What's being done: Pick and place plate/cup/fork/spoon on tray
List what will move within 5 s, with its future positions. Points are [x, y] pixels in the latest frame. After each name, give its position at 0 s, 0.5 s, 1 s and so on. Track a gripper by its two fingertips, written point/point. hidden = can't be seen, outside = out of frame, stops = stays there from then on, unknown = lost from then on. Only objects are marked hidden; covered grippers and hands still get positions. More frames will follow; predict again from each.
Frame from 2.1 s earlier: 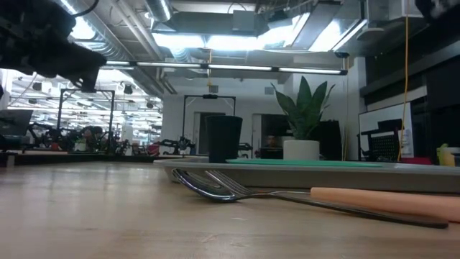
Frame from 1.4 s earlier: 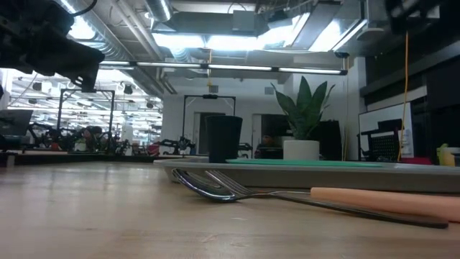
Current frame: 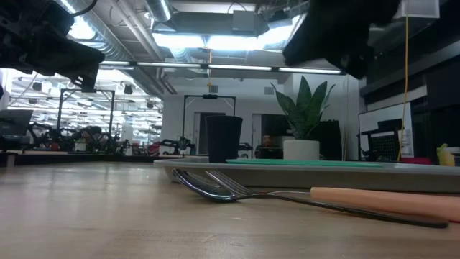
fork with peach handle: [345, 196] [345, 196] [345, 196] [345, 196] [345, 196] [345, 196] [345, 196] [345, 196] [345, 196] [345, 196] [368, 173]
robot's right gripper: [285, 54]/[287, 62] [277, 74]/[281, 79] [292, 114]/[297, 118] [288, 78]/[293, 84] [321, 134]/[325, 137] [329, 141]/[331, 142] [346, 122]/[353, 125] [355, 177]/[356, 173] [338, 190]/[340, 184] [354, 220]/[355, 213] [385, 189]/[384, 186]

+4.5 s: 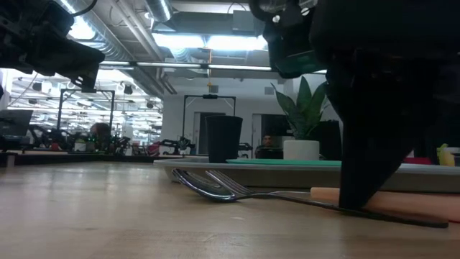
fork with peach handle: [345, 196] [368, 173] [376, 143] [384, 113] [408, 106] [434, 154] [440, 169] stops
robot's right gripper: [354, 220]/[355, 213] [385, 189]/[384, 186] [340, 44]/[344, 44] [347, 69]/[352, 69] [381, 104]/[387, 105] [428, 161]/[435, 161] [445, 182]/[458, 182] [434, 168]/[454, 167] [357, 121]/[369, 127] [328, 144]/[333, 143] [277, 188]/[281, 186]

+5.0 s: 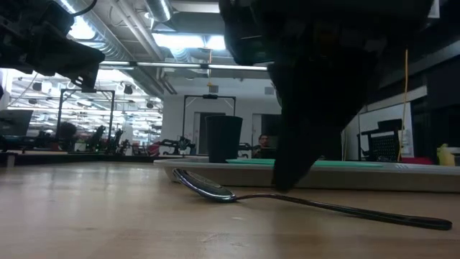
metal spoon: [310, 202] [310, 202] [311, 202] [327, 193] [373, 157] [419, 121] [422, 141] [424, 161] [421, 163] [418, 166] [418, 167]
robot's right gripper: [277, 188]/[281, 186] [260, 186]/[266, 185] [261, 219]/[270, 216] [278, 162]/[279, 162] [390, 71]/[390, 71] [405, 118]/[405, 118] [415, 165]/[416, 165] [410, 167]/[415, 168] [403, 169]/[409, 169] [396, 178]/[402, 179] [395, 176]/[401, 176]

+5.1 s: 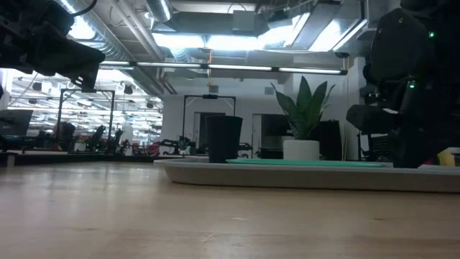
robot's right gripper: [396, 176]/[401, 176] [400, 175]/[406, 175] [389, 165]/[394, 166] [352, 119]/[354, 120] [318, 69]/[313, 73] [371, 52]/[364, 56] [385, 43]/[379, 47] [383, 30]/[377, 34] [385, 63]/[380, 66] [380, 73]/[376, 75] [380, 73]/[376, 75]

